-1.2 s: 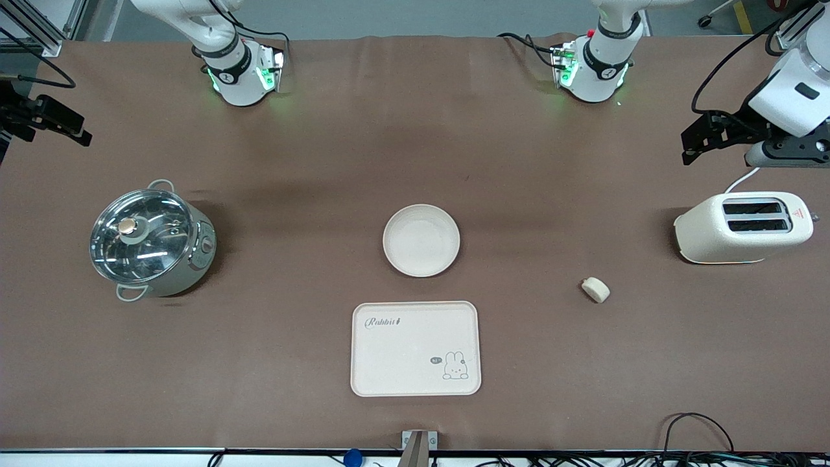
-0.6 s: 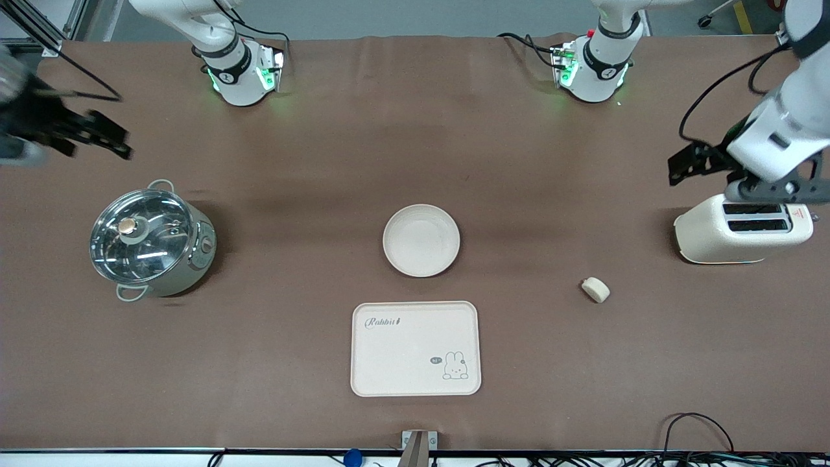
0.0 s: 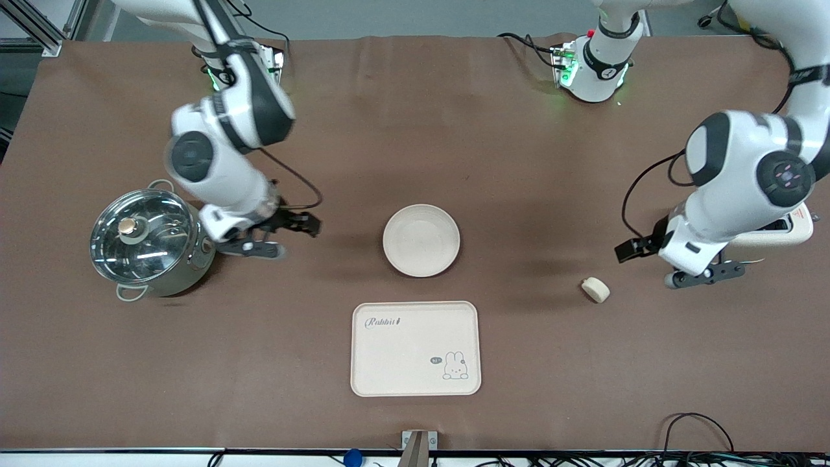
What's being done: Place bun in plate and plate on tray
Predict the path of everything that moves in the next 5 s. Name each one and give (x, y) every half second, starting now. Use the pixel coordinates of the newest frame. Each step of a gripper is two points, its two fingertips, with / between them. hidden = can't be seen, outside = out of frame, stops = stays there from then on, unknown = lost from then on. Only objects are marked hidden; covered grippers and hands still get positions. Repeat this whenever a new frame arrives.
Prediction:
small white bun: (595, 289) (595, 289) (595, 289) (594, 289) (523, 265) (452, 240) hidden hidden (424, 272) (417, 323) (424, 348)
round cream plate: (421, 240) (421, 240) (421, 240) (421, 240) (421, 240) (421, 240) (421, 243) (422, 248) (414, 278) (404, 327) (411, 351)
robot's left gripper: (622, 258)/(661, 250) (593, 293)/(625, 281) (589, 301)/(612, 291) (589, 296)/(597, 293) (530, 275)/(537, 271) (450, 241)/(458, 236) (425, 241)/(437, 234) (432, 262)/(460, 244) (522, 278)/(558, 261) (626, 246)/(673, 239) (689, 179)/(748, 177)
robot's right gripper: (273, 229)/(310, 233) (347, 229)/(381, 233) (369, 233)/(400, 237) (371, 237)/(401, 241) (374, 242)/(397, 245) (376, 243)/(394, 246) (380, 244)/(391, 246) (387, 246)/(390, 246) (378, 260)/(380, 261) (365, 316)/(367, 317) (379, 338)/(380, 339)

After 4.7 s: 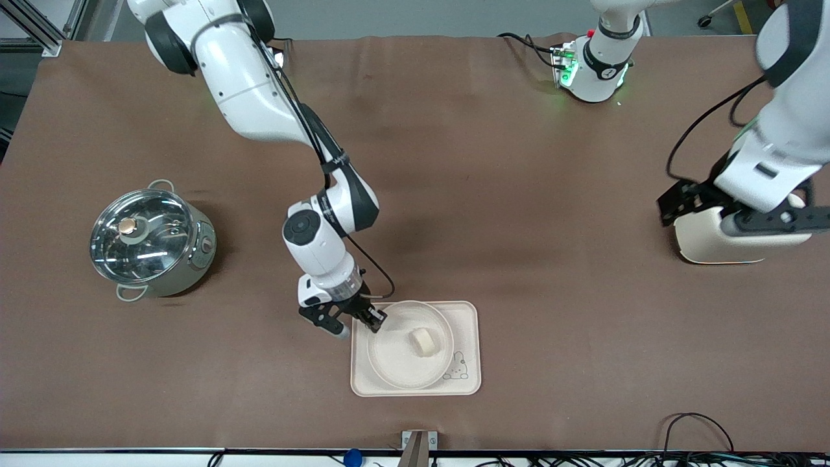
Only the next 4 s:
robot's left gripper: (666, 221)/(720, 218) (689, 163)/(748, 161) (689, 161)/(747, 159) (684, 161)/(741, 159) (682, 160)/(739, 159) (683, 156)/(739, 155) (681, 156)/(738, 155) (670, 154)/(726, 155) (664, 153)/(720, 155)
robot's right gripper: (375, 330)/(376, 331) (377, 340)/(379, 341) (376, 341)/(378, 342) (375, 337)/(377, 338) (373, 330)/(375, 331) (364, 324)/(382, 333) (327, 318)/(356, 334) (214, 292)/(247, 309) (65, 212)/(112, 223)

